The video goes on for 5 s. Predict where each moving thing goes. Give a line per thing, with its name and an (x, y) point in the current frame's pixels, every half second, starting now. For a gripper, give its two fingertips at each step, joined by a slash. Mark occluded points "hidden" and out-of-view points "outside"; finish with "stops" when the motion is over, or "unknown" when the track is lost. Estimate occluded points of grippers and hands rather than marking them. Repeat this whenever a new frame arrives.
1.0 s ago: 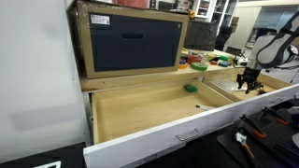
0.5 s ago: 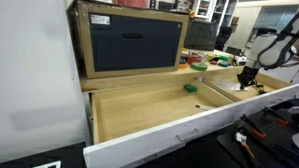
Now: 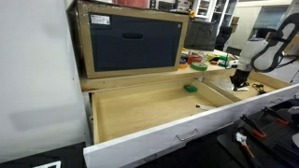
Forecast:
gripper: (235, 90)/(235, 90) (238, 91)/(238, 91) (233, 93)/(233, 93) (228, 91)/(228, 91) (224, 88)/(224, 88) (228, 85)/(229, 86) (237, 80)/(243, 86) (238, 67)/(248, 76) (240, 48)/(248, 57) (254, 33)/(260, 38) (265, 27)/(269, 28)

